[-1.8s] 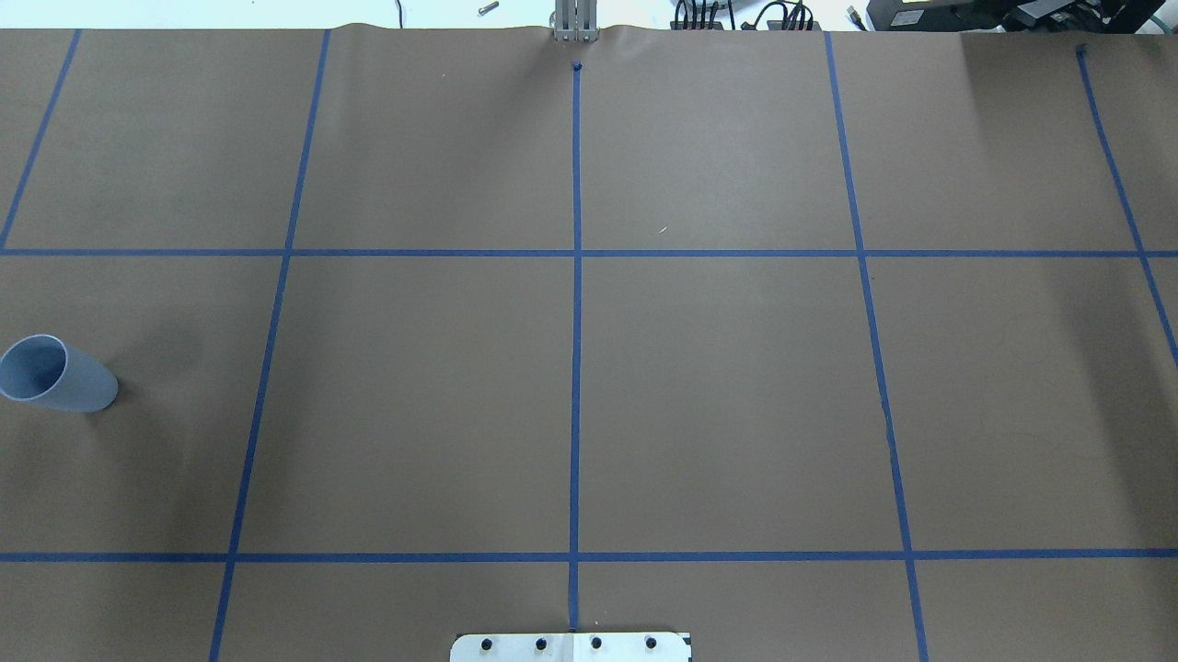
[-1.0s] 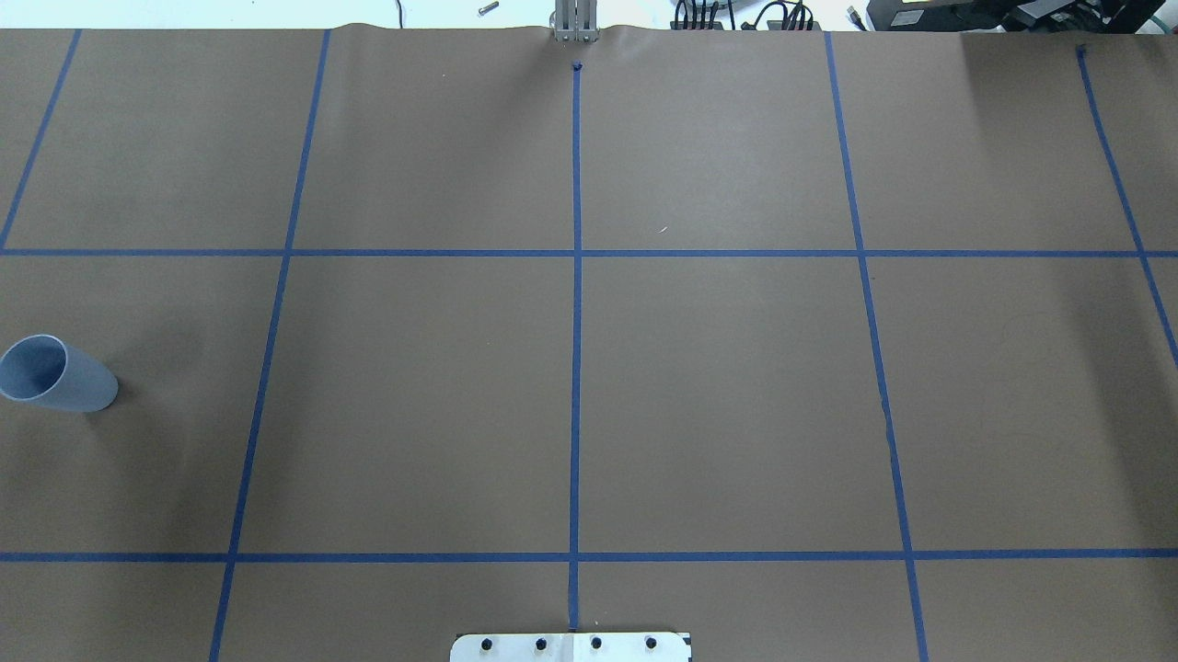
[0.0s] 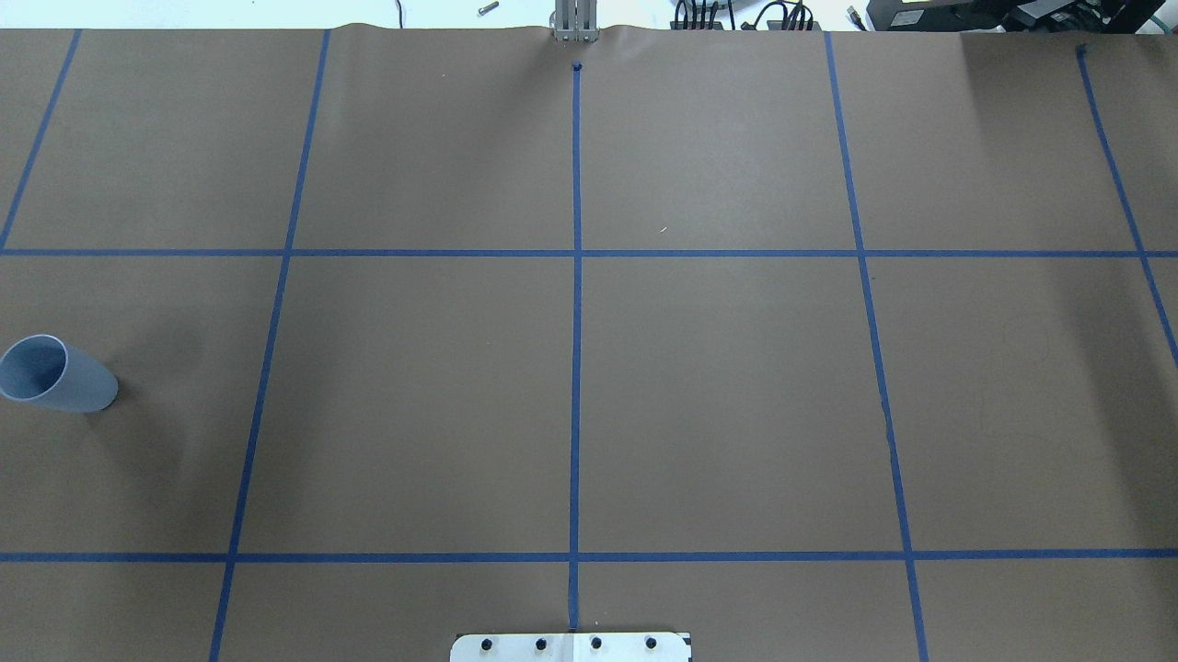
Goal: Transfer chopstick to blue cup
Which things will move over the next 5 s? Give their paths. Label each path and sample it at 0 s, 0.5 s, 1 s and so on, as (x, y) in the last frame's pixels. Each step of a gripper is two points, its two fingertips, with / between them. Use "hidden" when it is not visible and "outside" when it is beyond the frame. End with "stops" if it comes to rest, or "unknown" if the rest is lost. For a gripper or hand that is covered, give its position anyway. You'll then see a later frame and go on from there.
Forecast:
blue cup: (59, 375) (59, 375) (59, 375) (59, 375) (59, 375) (60, 375) (78, 342) (204, 256) (414, 215) (545, 240) (566, 263)
robot's left gripper: outside outside outside outside/(9, 347) outside/(34, 364) (4, 371)/(45, 376) (37, 351)/(40, 351) (129, 233)/(133, 232) (389, 223)/(393, 221) (520, 246)/(524, 244) (537, 273)/(541, 272)

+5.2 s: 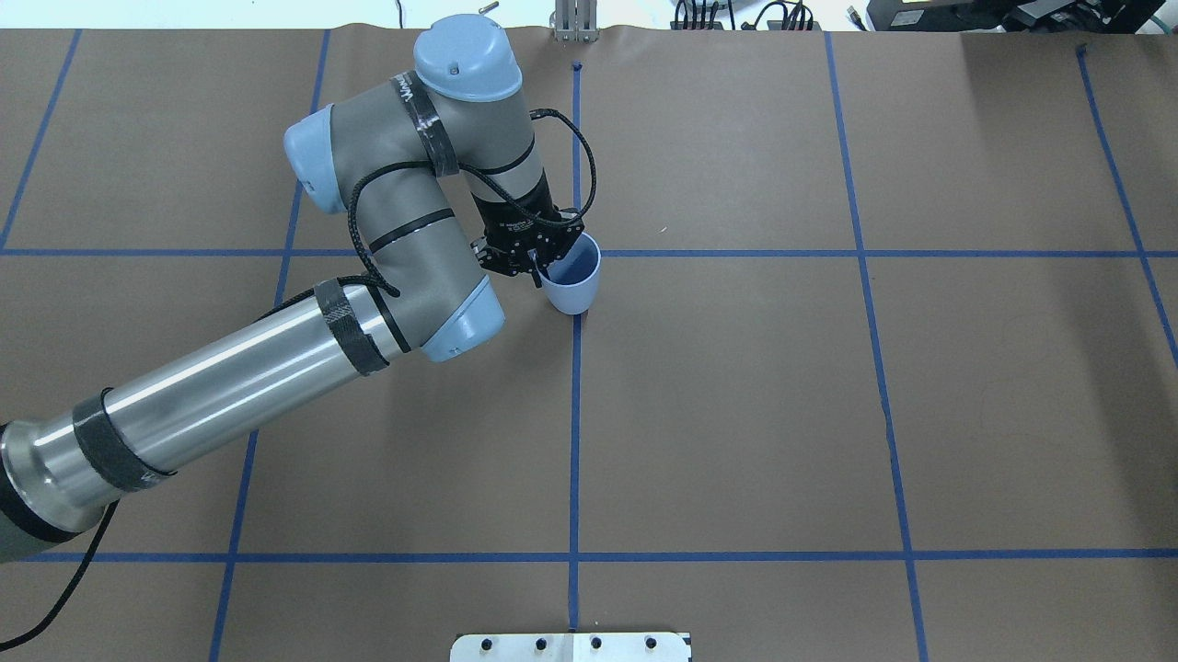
robot's left gripper: (539, 279)/(543, 278) (538, 278)/(566, 268) (477, 231)/(545, 205) (452, 224)/(524, 195) (441, 227)/(513, 198) (432, 231)/(505, 202) (431, 231)/(504, 203) (428, 234)/(501, 205) (426, 235)/(499, 206) (418, 242)/(492, 213) (418, 244)/(492, 215)

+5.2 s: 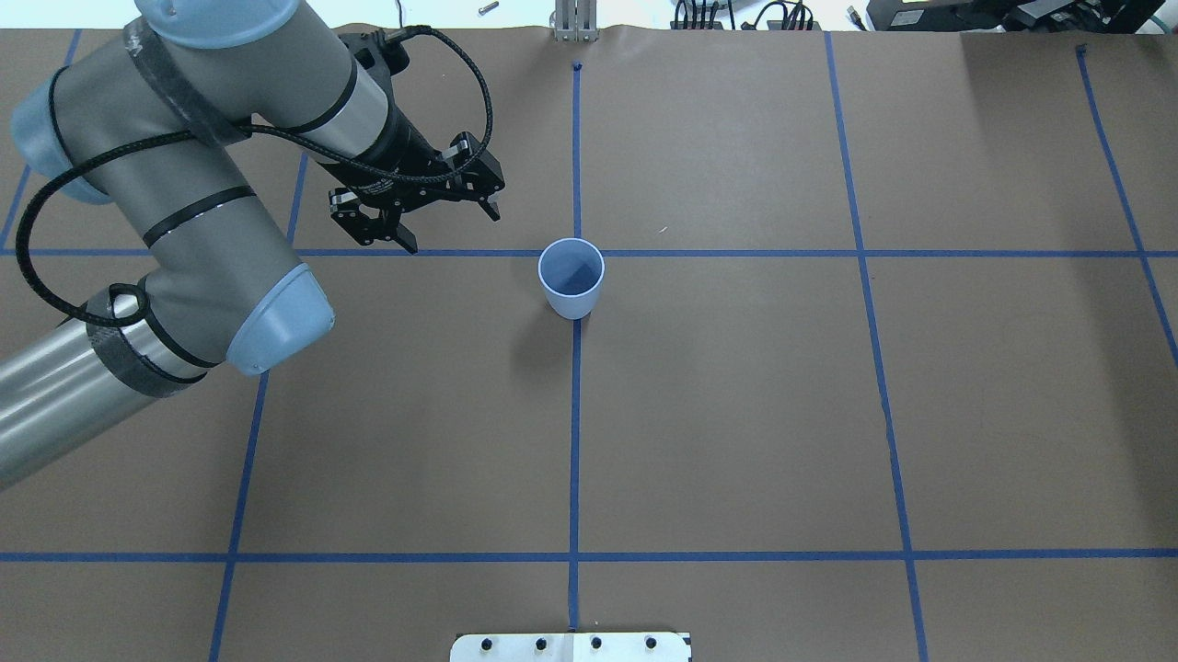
pink chopstick: hidden hidden hidden hidden (1138, 31) (1004, 34) (805, 103) (670, 190) (611, 236) (584, 263) (580, 281)
robot's left gripper: (418, 243)/(493, 214) (421, 243)/(496, 213) (421, 244)/(497, 214) (381, 231)/(456, 200) (282, 180)/(359, 156) (134, 144)/(211, 129) (9, 143)/(89, 137) outside/(60, 158) outside/(54, 160) stops
robot's right gripper: outside outside outside outside outside (1048, 64)/(1057, 66) (817, 135)/(827, 138) (644, 238)/(653, 240) (571, 281)/(581, 284) (567, 299)/(576, 301) (560, 318)/(568, 321)

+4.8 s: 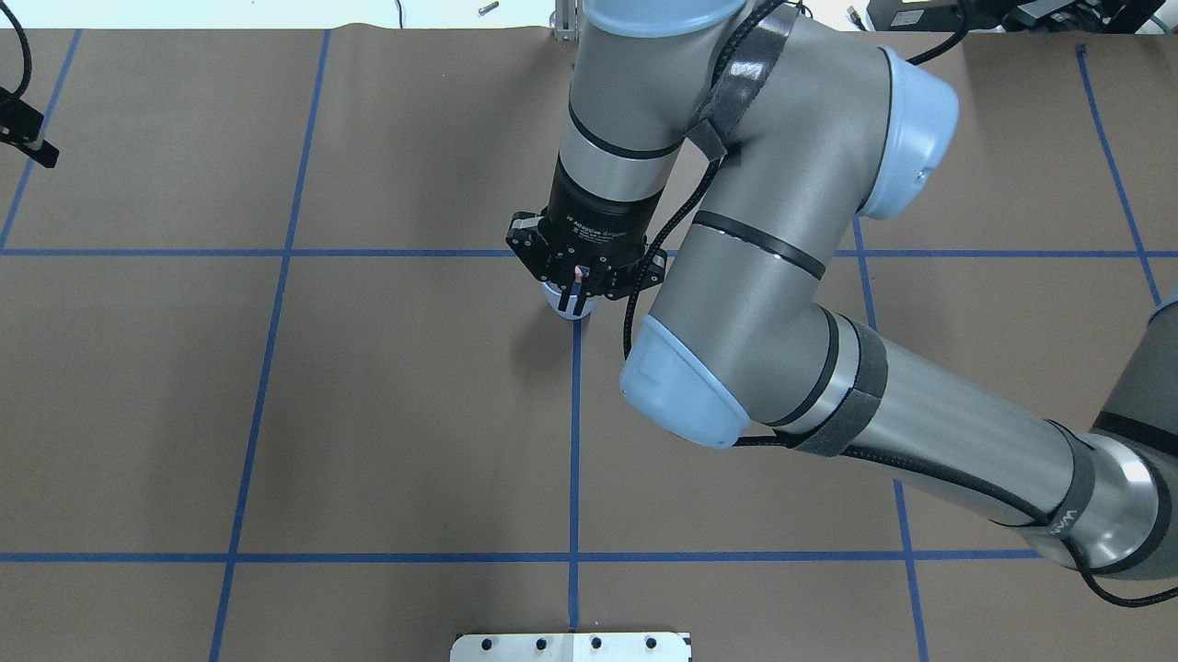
pink chopstick: (580, 276) (580, 289) (580, 292) (567, 291) (556, 291) stops
robot's left gripper: outside/(52, 160) outside/(51, 161) outside/(51, 161) outside/(51, 161) outside/(49, 166) outside/(46, 173) outside/(26, 181) outside outside outside outside
robot's right gripper: (561, 310)/(570, 313) (561, 326)/(570, 328) (563, 326)/(572, 328) (542, 300)/(596, 315) (591, 221)/(674, 250) (693, 197)/(766, 227) (927, 145)/(984, 188) (1129, 217)/outside outside outside outside

